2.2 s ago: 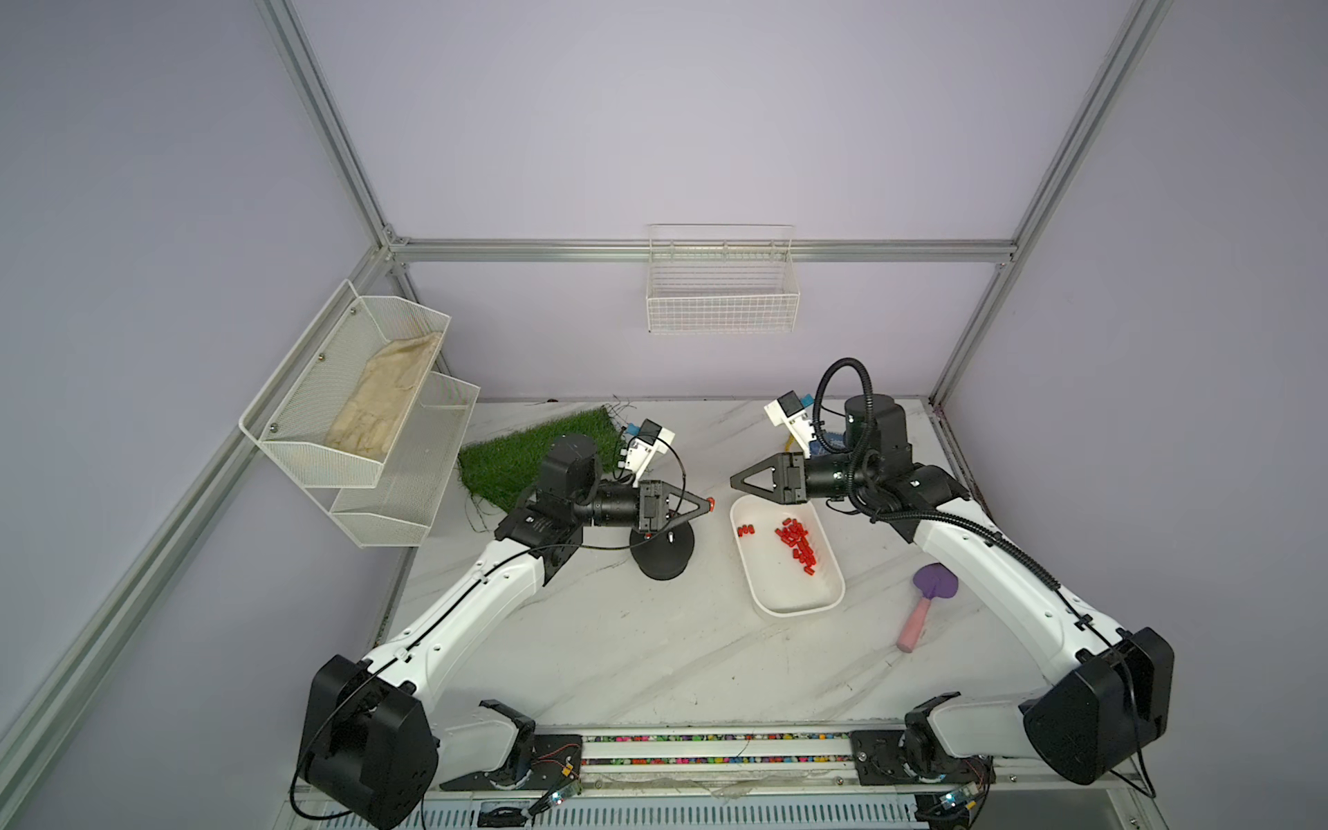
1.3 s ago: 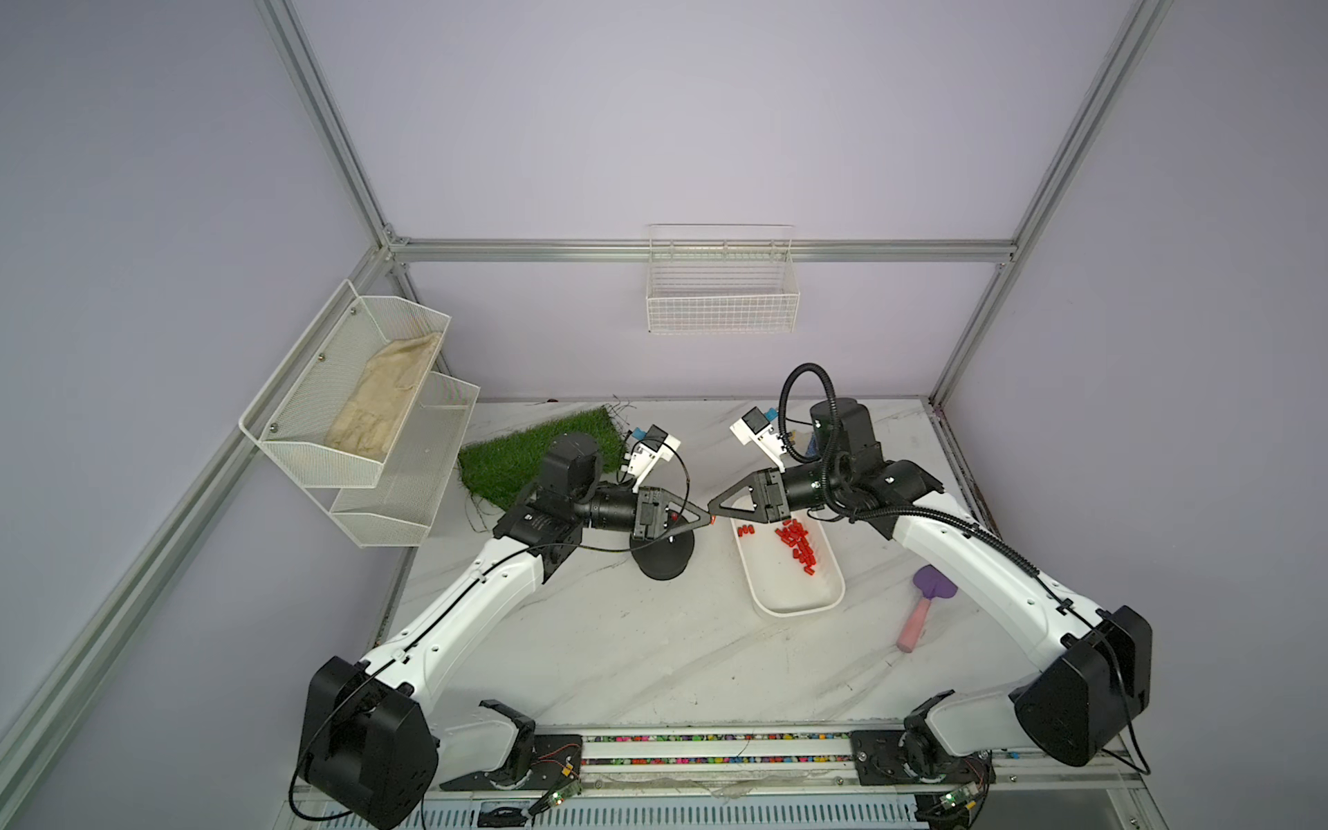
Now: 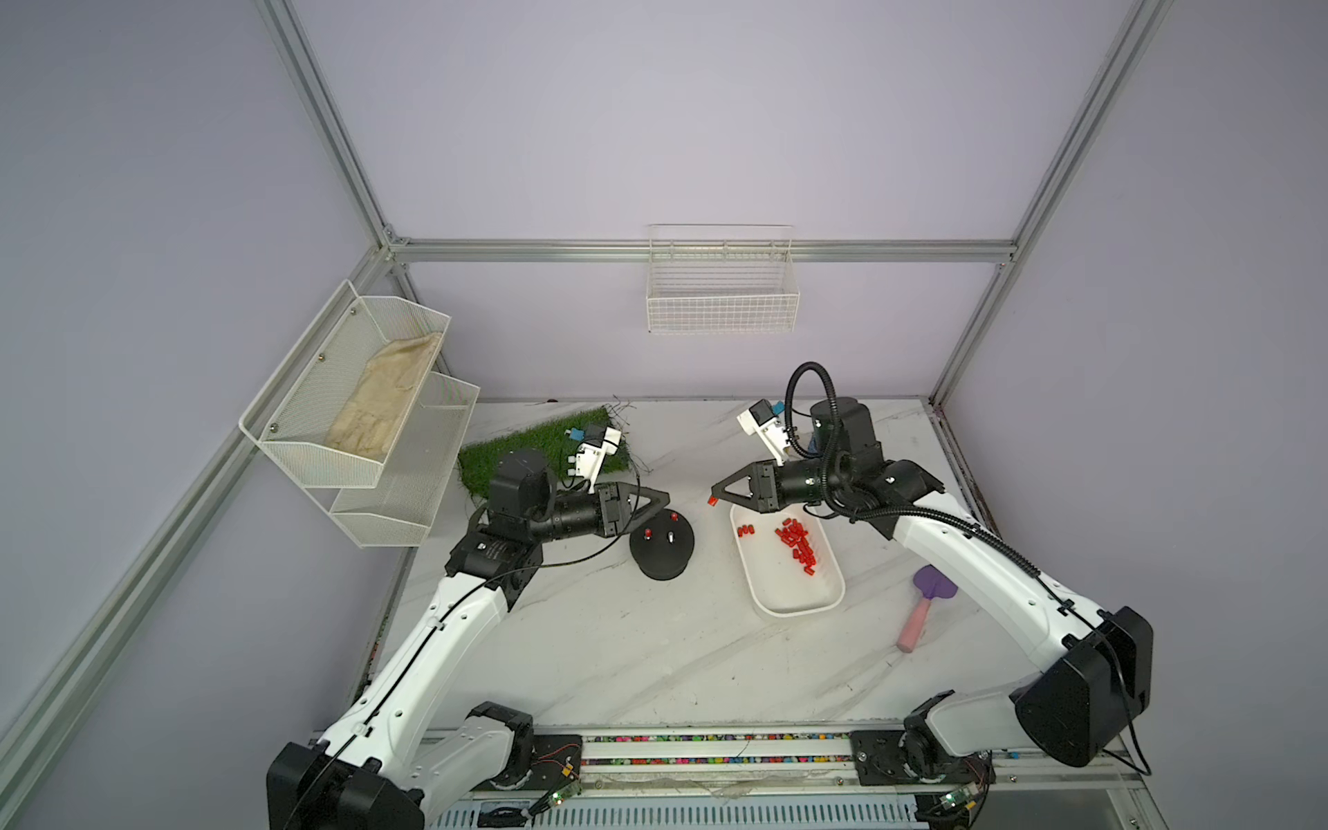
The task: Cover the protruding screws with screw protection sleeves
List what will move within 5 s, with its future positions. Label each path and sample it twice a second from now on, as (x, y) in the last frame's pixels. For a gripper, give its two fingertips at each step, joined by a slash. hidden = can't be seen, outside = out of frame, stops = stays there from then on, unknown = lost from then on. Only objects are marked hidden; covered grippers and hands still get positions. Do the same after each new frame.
red screw protection sleeve: (712, 500) (701, 504) (692, 509) (680, 522) (672, 533) stops
robot's left gripper: (660, 498)/(668, 498) (625, 525)/(640, 519) (616, 544)/(635, 532) (616, 553)/(637, 538) stops
robot's right gripper: (713, 492)/(715, 491) (699, 496)/(703, 495) (692, 500)/(696, 499) (679, 515)/(684, 513) (669, 525)/(673, 523) stops

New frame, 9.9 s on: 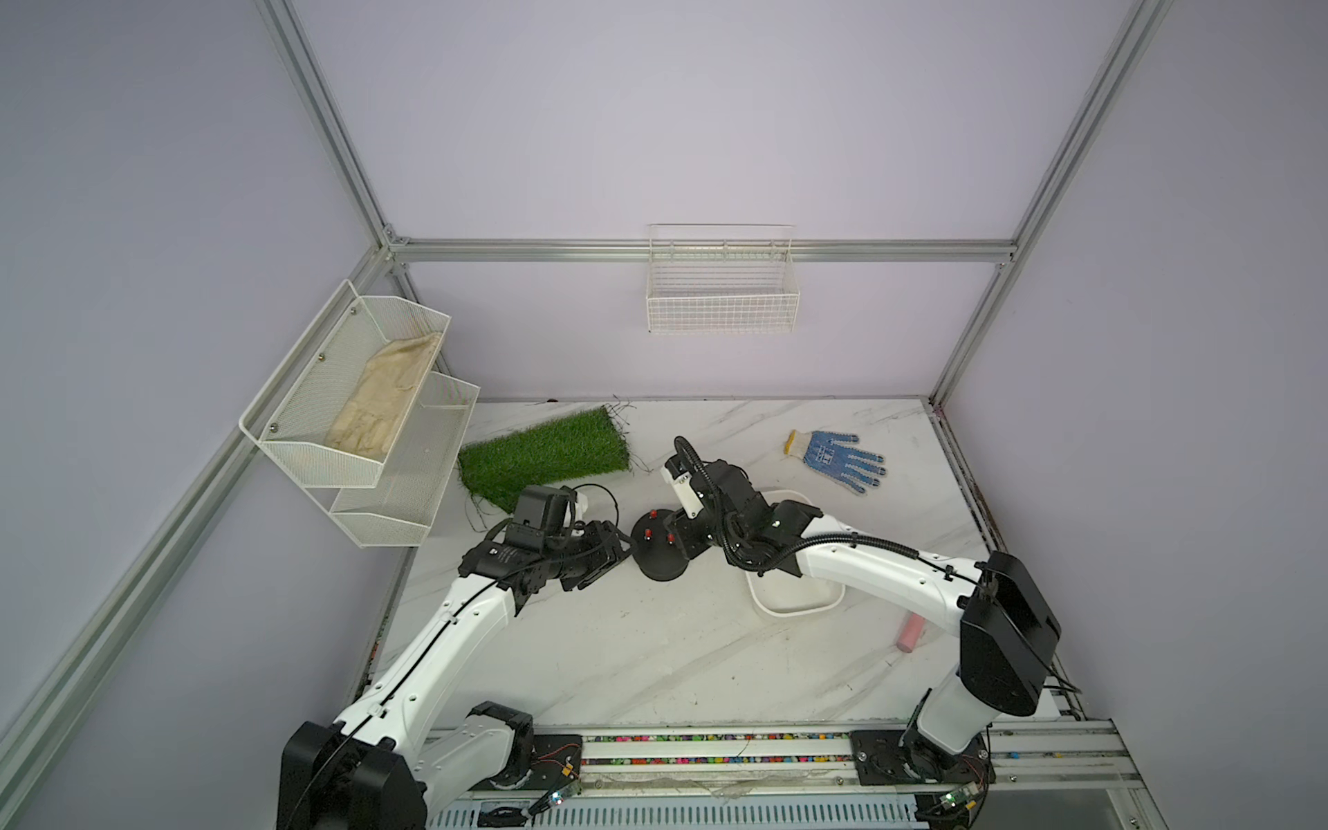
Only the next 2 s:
robot's left gripper: (614, 562)/(637, 546) (594, 535)/(636, 513) (538, 506)/(589, 485) (474, 520)/(530, 504) (482, 521)/(533, 507)
robot's right gripper: (666, 523)/(680, 514) (730, 472)/(756, 466) (795, 453)/(846, 457) (879, 472)/(930, 495) (873, 493)/(922, 512)

